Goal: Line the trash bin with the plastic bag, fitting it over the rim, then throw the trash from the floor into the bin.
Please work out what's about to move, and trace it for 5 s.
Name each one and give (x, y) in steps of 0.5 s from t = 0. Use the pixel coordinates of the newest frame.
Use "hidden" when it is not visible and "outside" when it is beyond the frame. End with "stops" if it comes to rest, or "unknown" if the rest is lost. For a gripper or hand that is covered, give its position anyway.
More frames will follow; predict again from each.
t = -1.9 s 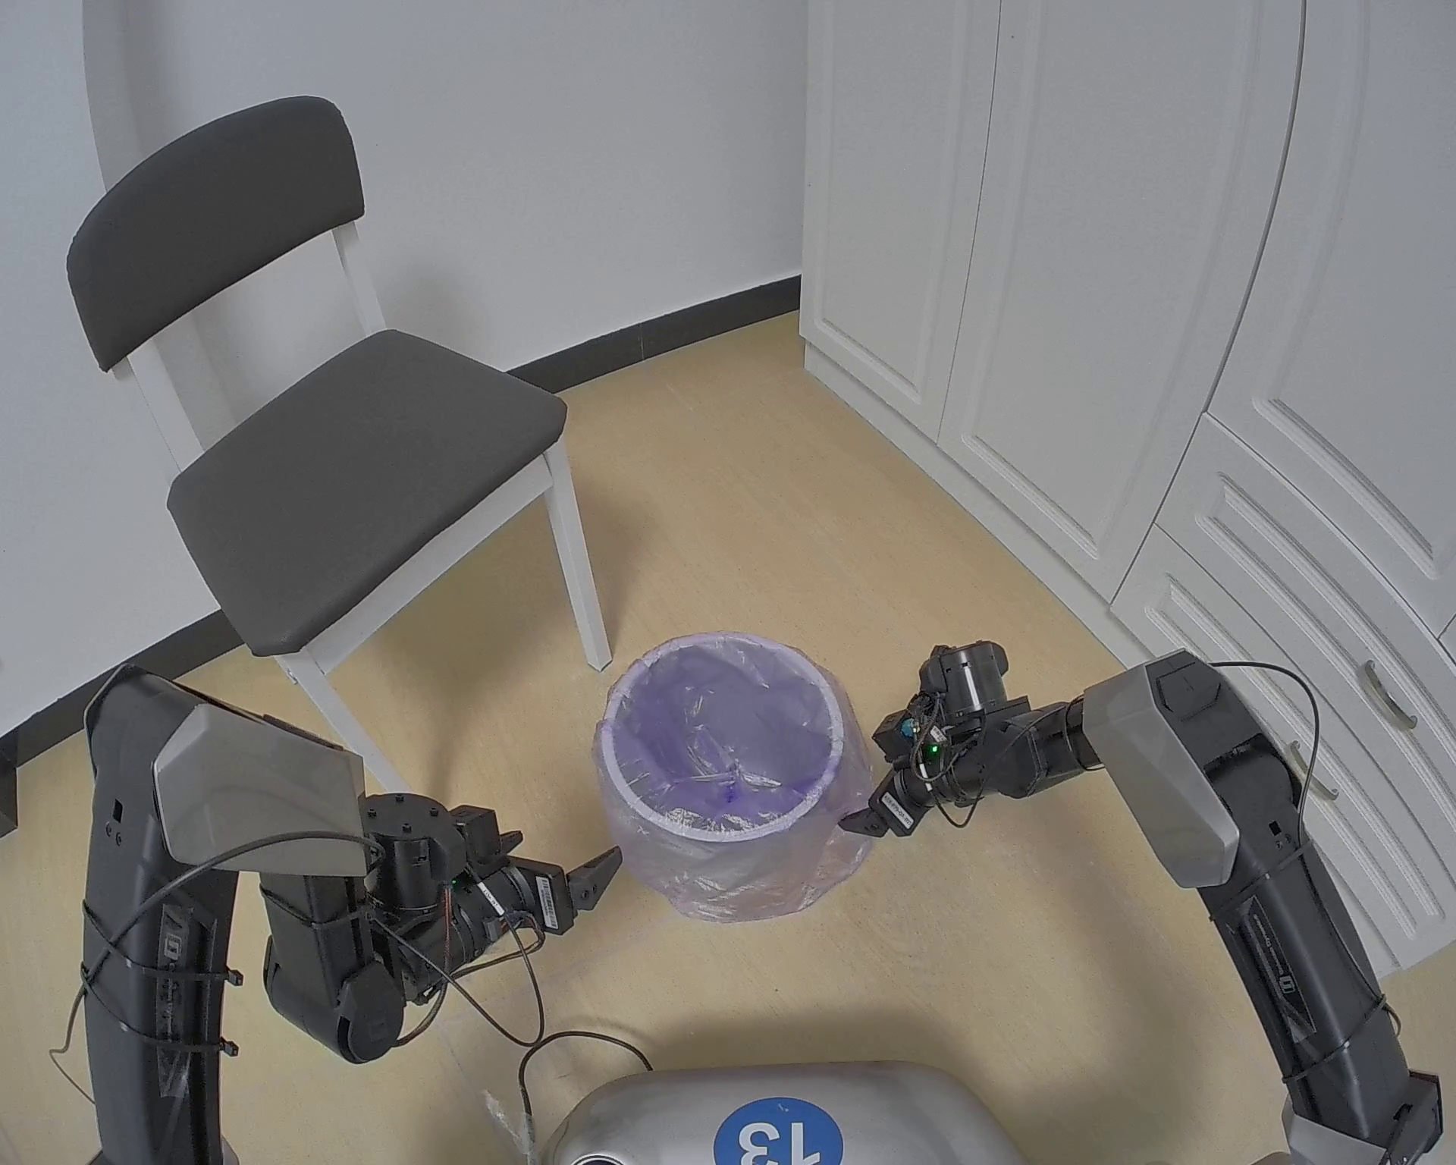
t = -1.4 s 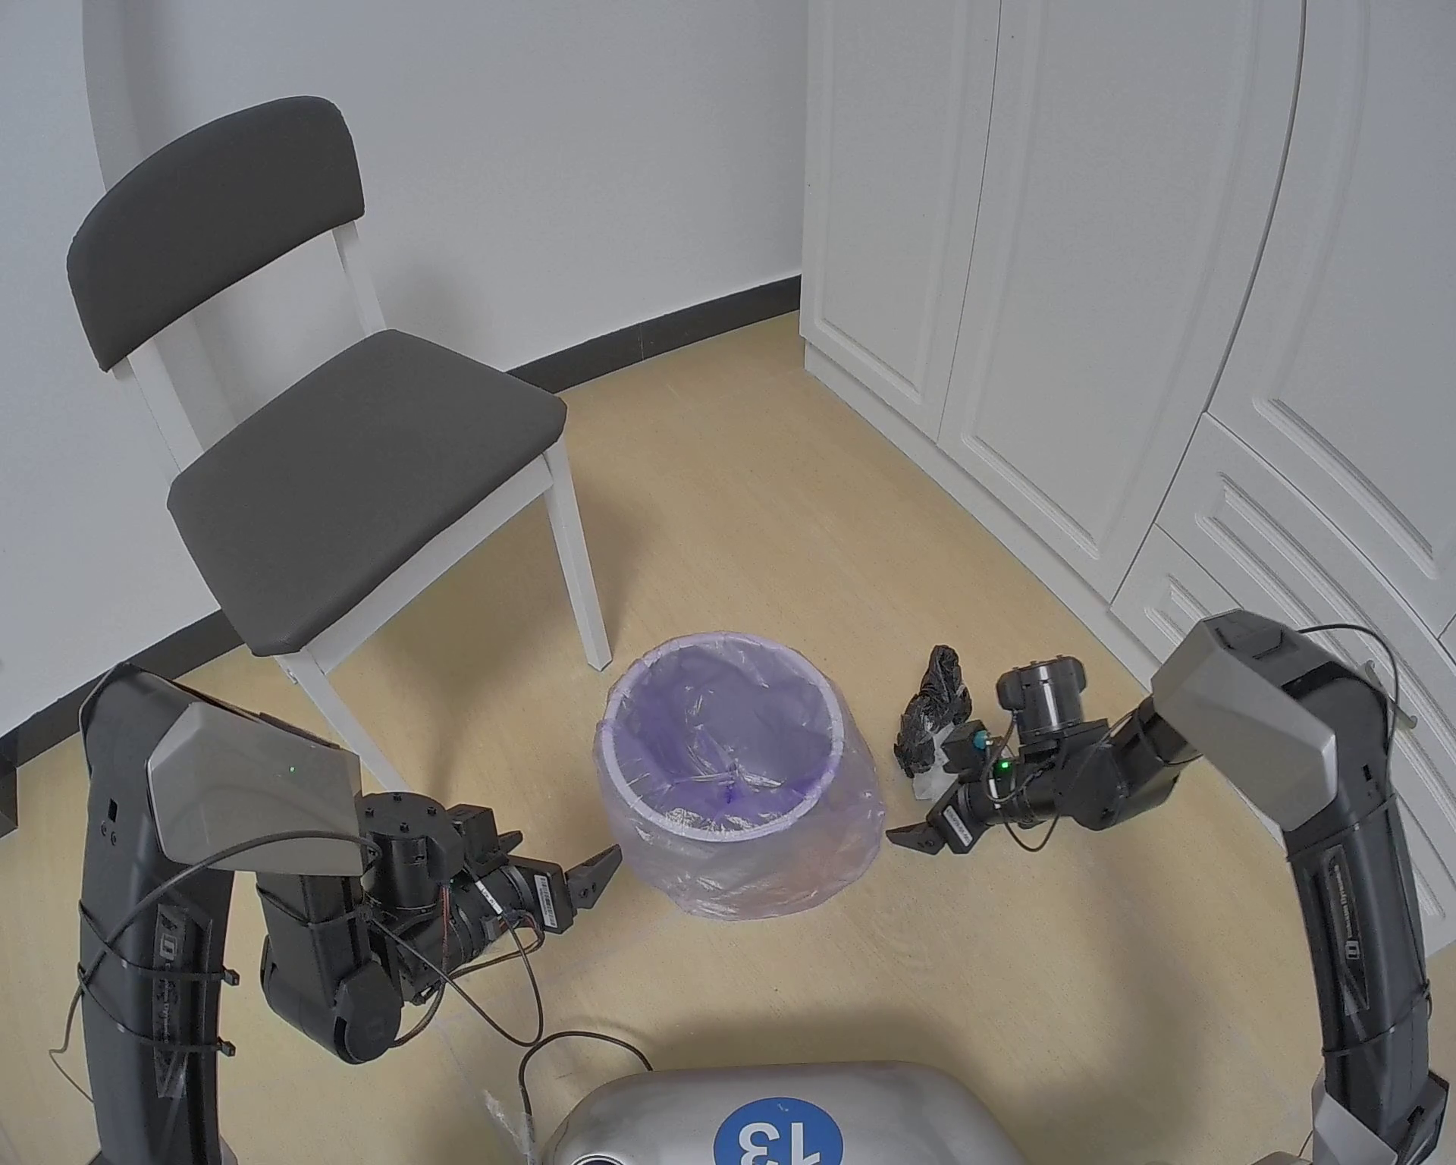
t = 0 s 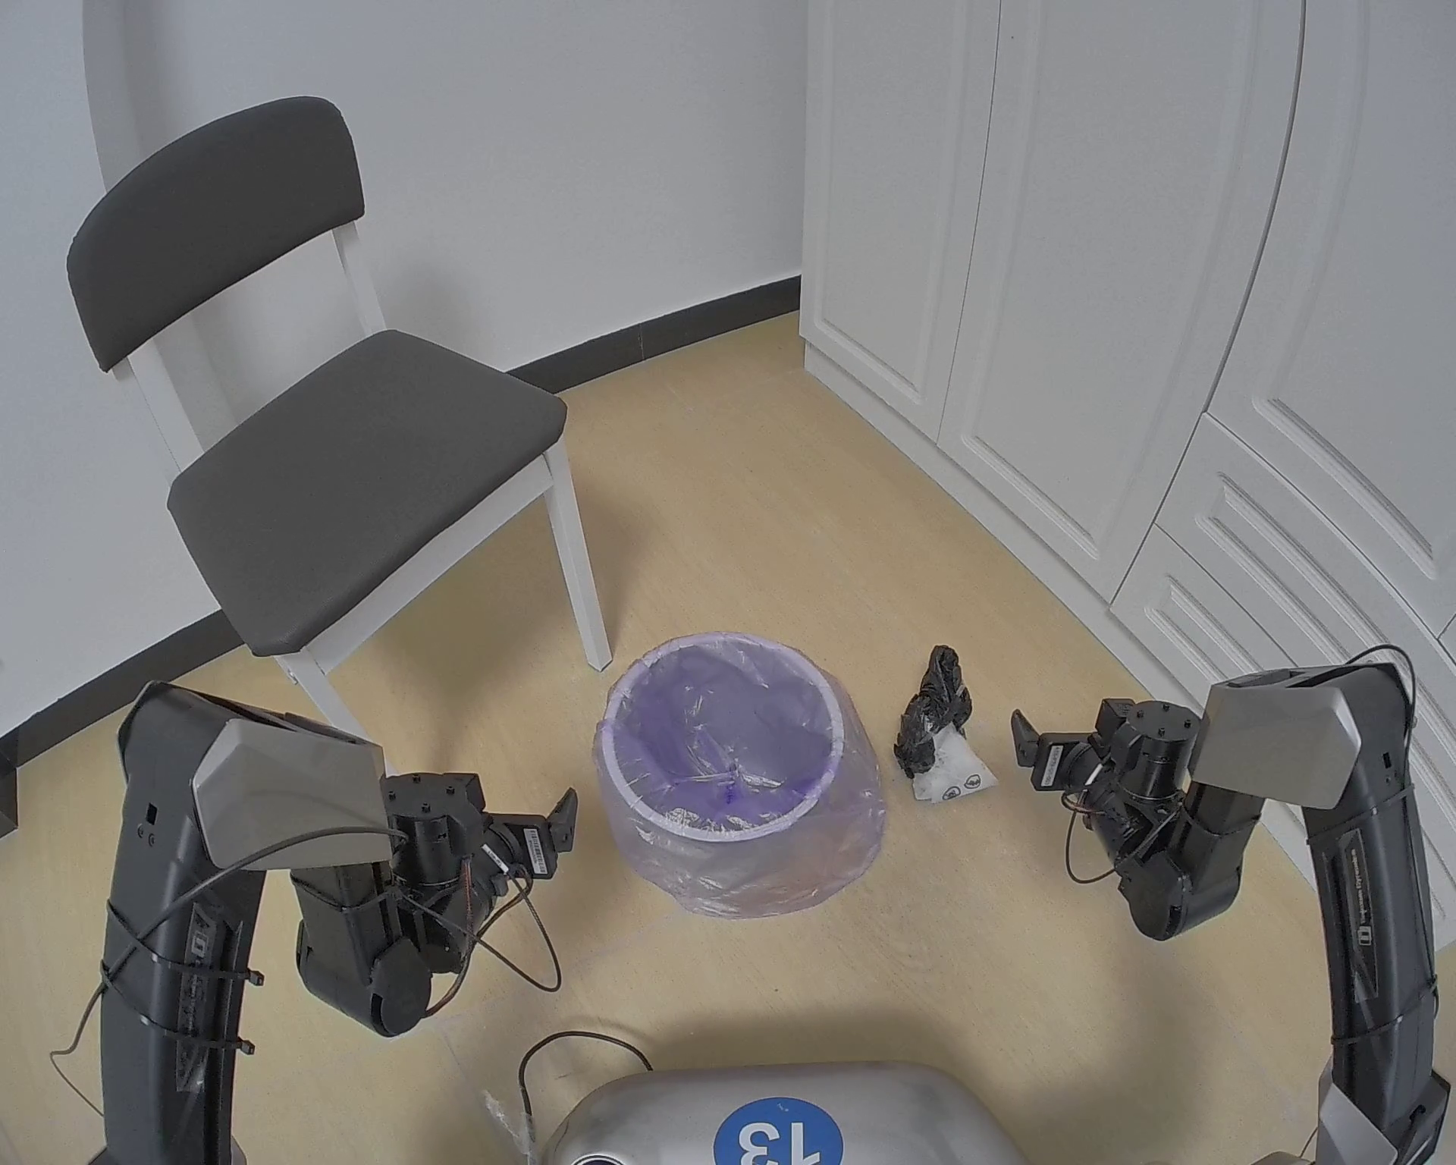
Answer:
purple trash bin: (723, 751) (723, 751) (723, 751) (723, 751) (723, 751) (723, 751) (724, 765) (726, 819) (726, 859) stops
translucent purple plastic bag: (737, 778) (737, 778) (737, 778) (737, 778) (737, 778) (737, 778) (739, 793) (743, 845) (744, 884) stops
crumpled black and white wrapper: (940, 728) (940, 728) (940, 728) (940, 728) (940, 728) (940, 728) (941, 742) (950, 788) (955, 820) (944, 807) (926, 778)
robot's left gripper: (508, 805) (469, 797) (459, 801) (464, 806) (459, 776) (449, 744) (458, 728) (452, 716) (455, 721) (460, 732) (465, 740)
robot's right gripper: (1070, 722) (1058, 726) (1024, 759) (1017, 672) (991, 712) (988, 712) (990, 723) (990, 745) (984, 760) (980, 770) (980, 775)

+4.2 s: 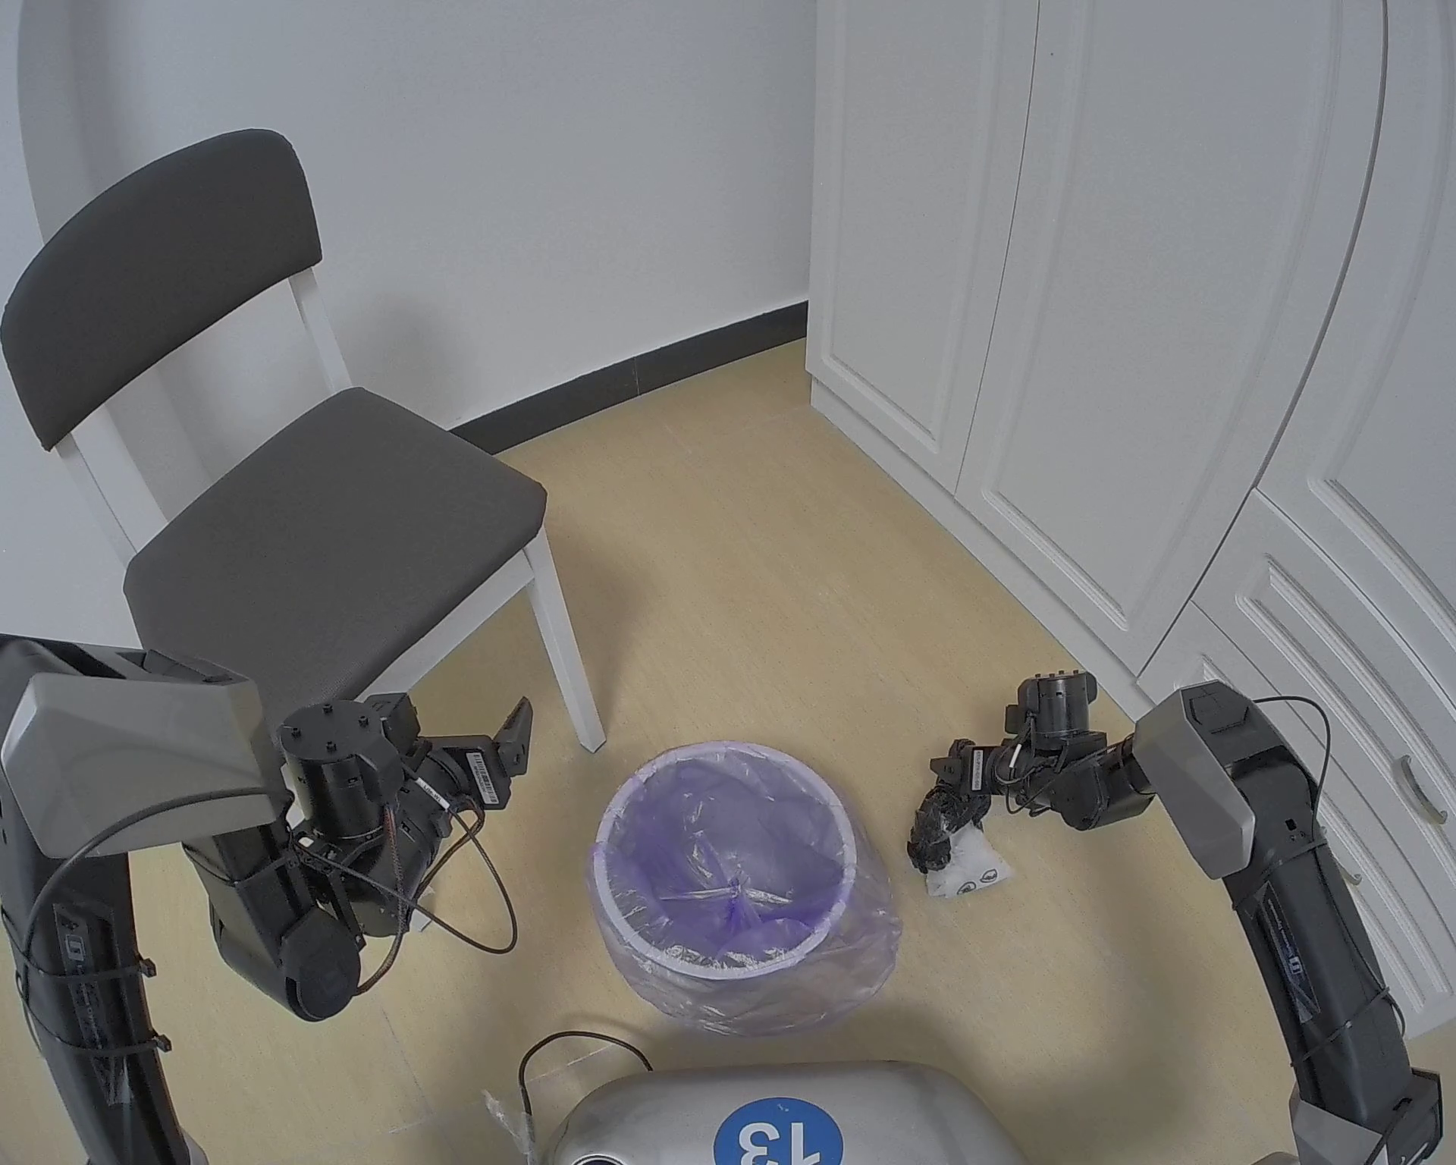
purple trash bin: (726, 865) (725, 859) (725, 854) (725, 848) (725, 843) (724, 838) (724, 832) (724, 827) stops
translucent purple plastic bag: (744, 890) (744, 884) (743, 878) (743, 872) (743, 866) (743, 860) (742, 854) (742, 848) stops
crumpled black and white wrapper: (955, 824) (937, 795) (918, 767) (900, 738) (881, 710) (862, 681) (844, 653) (825, 625) (807, 596) (778, 587) (710, 657)
robot's left gripper: (457, 725) (463, 735) (467, 742) (468, 745) (470, 748) (475, 757) (472, 725) (450, 716) (422, 696) (417, 762) (399, 772)
robot's right gripper: (983, 765) (980, 770) (980, 767) (973, 739) (969, 719) (970, 675) (962, 651) (959, 609) (898, 599) (794, 563) (724, 630)

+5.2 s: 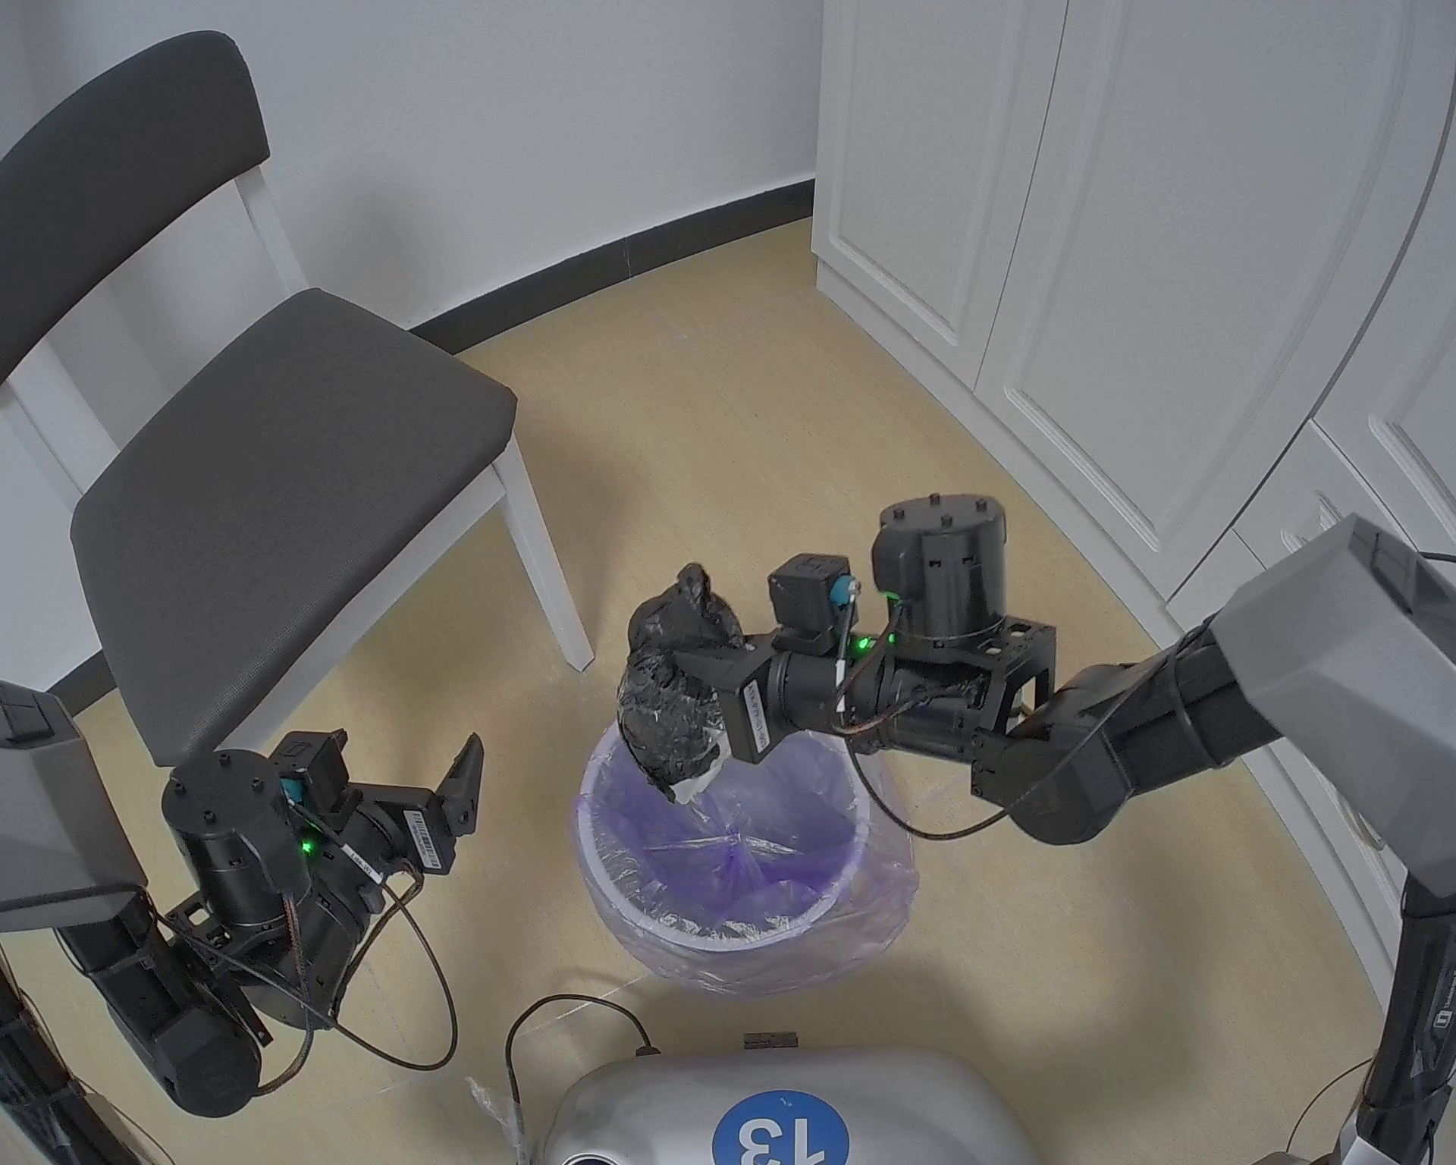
crumpled black and white wrapper: (683, 685) (698, 771) (691, 827) (705, 838) (704, 820) (705, 817) (707, 824) (707, 824) (707, 824) (713, 821) (722, 819)
robot's left gripper: (393, 759) (380, 739) (369, 731) (363, 736) (360, 736) (345, 734) (367, 765) (376, 778) (377, 778) (377, 781) (382, 791)
robot's right gripper: (712, 661) (729, 753) (709, 809) (730, 822) (724, 800) (736, 787) (828, 760) (928, 837) (890, 861) (901, 841) (895, 794)

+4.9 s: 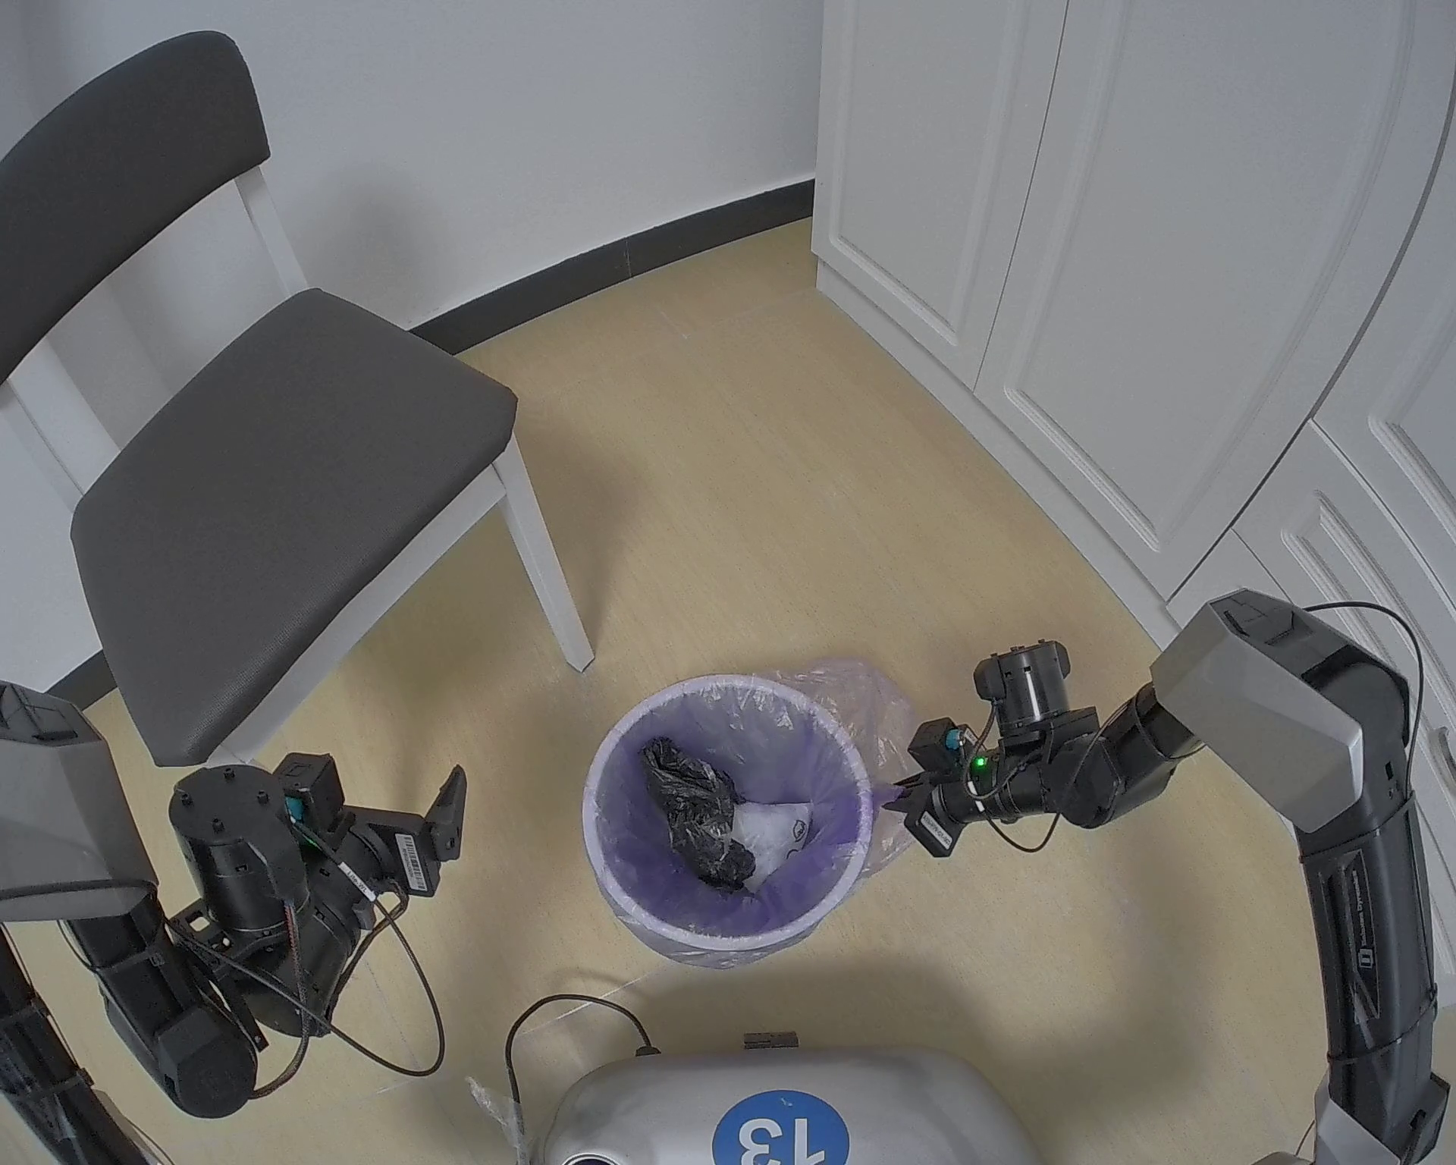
crumpled black and white wrapper: (723, 819) (714, 819) (706, 832) (701, 840) (701, 840) (701, 840) (700, 839) (699, 838) (705, 837) (723, 837) (740, 837)
robot's left gripper: (381, 789) (392, 808) (433, 857) (394, 899) (429, 935) (508, 933) (570, 887) (558, 878) (556, 865) (593, 849) (543, 838)
robot's right gripper: (902, 795) (855, 802) (910, 826) (1030, 780) (1203, 747) (1211, 733) (1209, 727) (1203, 731) (1192, 734) (1189, 726) (1192, 719)

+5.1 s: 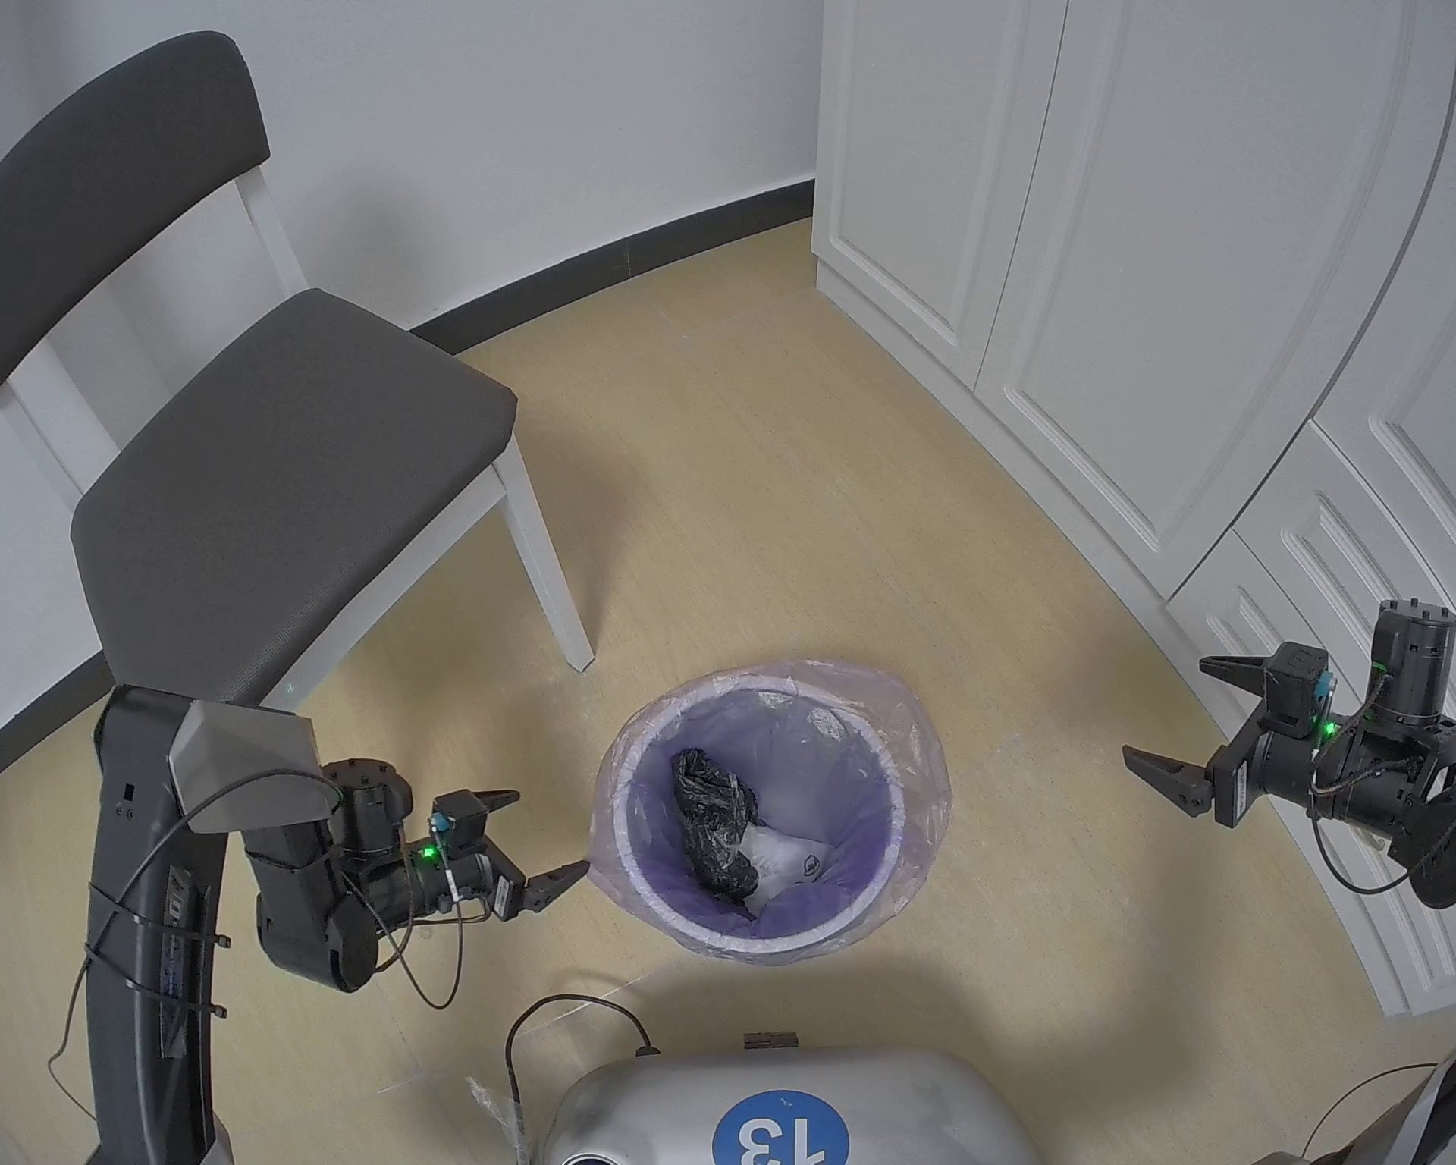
robot's left gripper: (523, 838) (448, 853) (410, 837) (369, 795) (361, 779) (252, 645) (95, 569) outside outside outside (26, 983)
robot's right gripper: (1194, 714) (1124, 709) (965, 647) (905, 720) (954, 666) (1089, 555) (1368, 461) outside outside outside outside

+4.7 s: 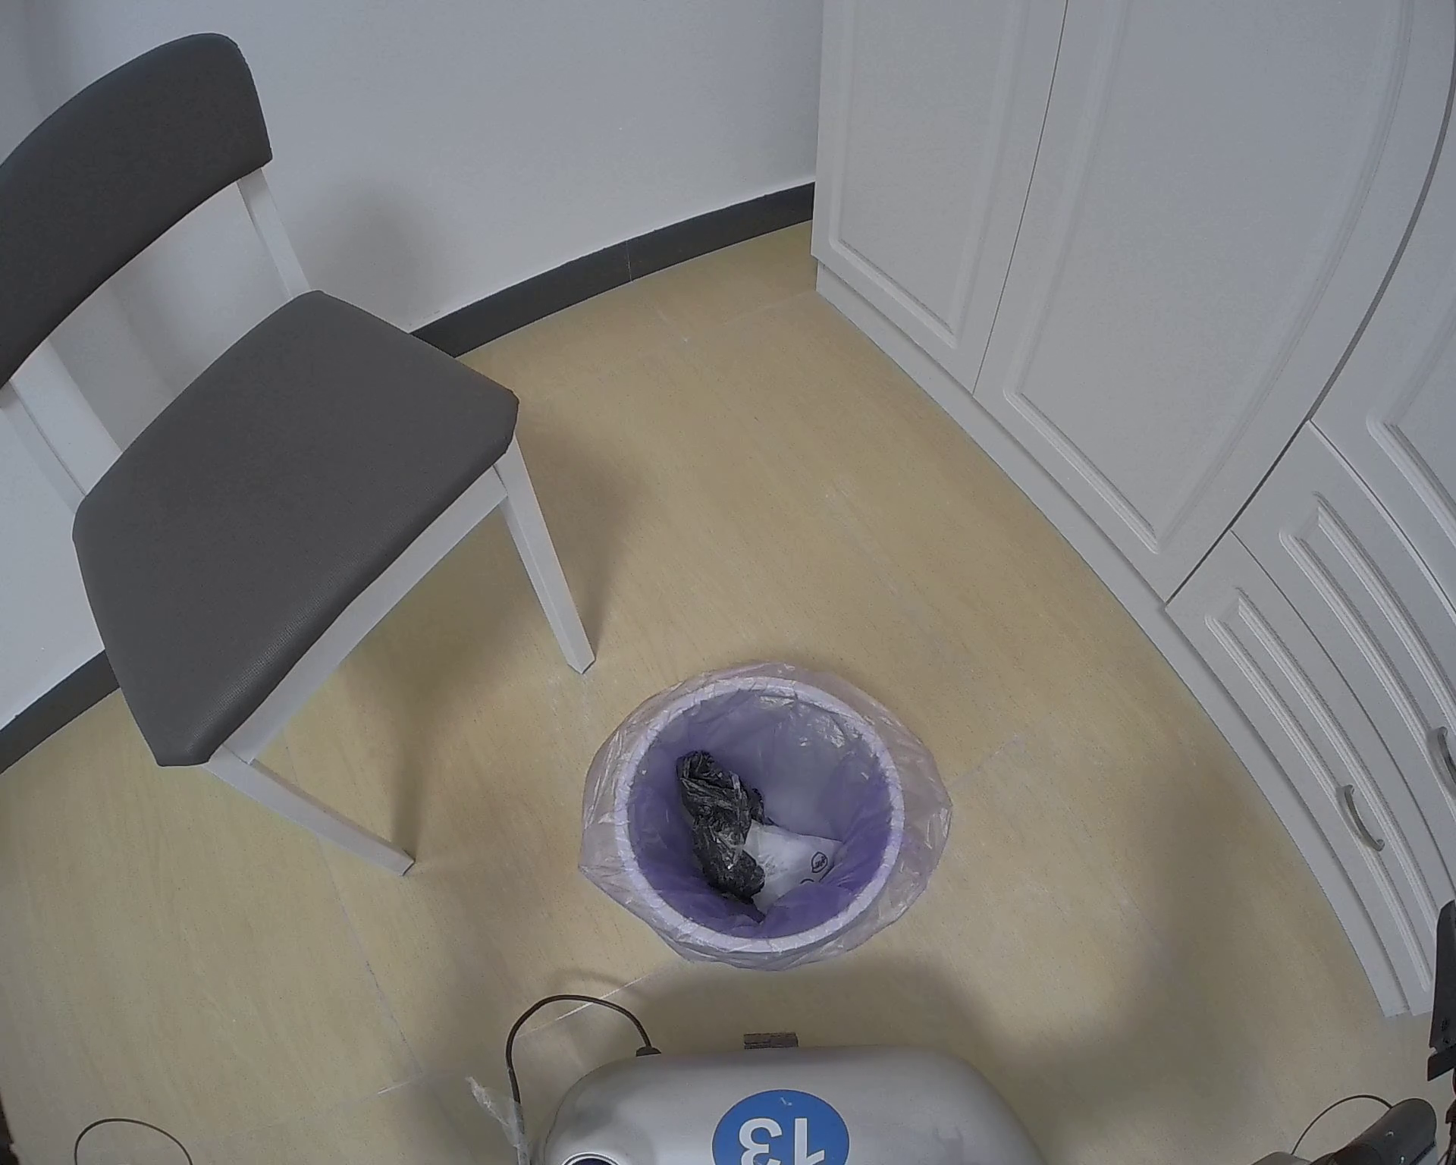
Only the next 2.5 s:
robot's left gripper: outside (76, 1010) (104, 1028) stops
robot's right gripper: outside outside (1447, 951) (1421, 974) stops

